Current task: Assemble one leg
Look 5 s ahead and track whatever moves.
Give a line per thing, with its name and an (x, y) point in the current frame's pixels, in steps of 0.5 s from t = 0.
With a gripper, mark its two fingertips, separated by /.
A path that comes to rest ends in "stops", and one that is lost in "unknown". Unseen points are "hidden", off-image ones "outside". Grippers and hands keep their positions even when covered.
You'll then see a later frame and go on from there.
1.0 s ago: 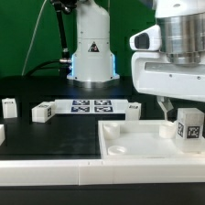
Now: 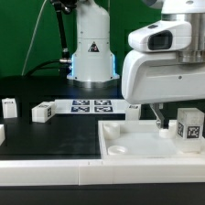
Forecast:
gripper: (168, 127)/outside (179, 125)/(197, 124) (179, 125)/(198, 126) (180, 124)/(194, 128) (183, 123)/(191, 129) (178, 121)/(197, 132) (171, 122)/outside (167, 126)/outside (165, 128)/(203, 124) (171, 128)/(197, 124) (176, 127)/(194, 126)

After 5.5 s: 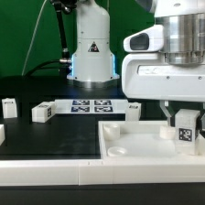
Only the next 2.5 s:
gripper: (178, 126)/(197, 127) (184, 124)/(197, 129) (190, 124)/(194, 130) (189, 122)/(193, 132) (177, 122)/(200, 134) (174, 123)/(203, 133)

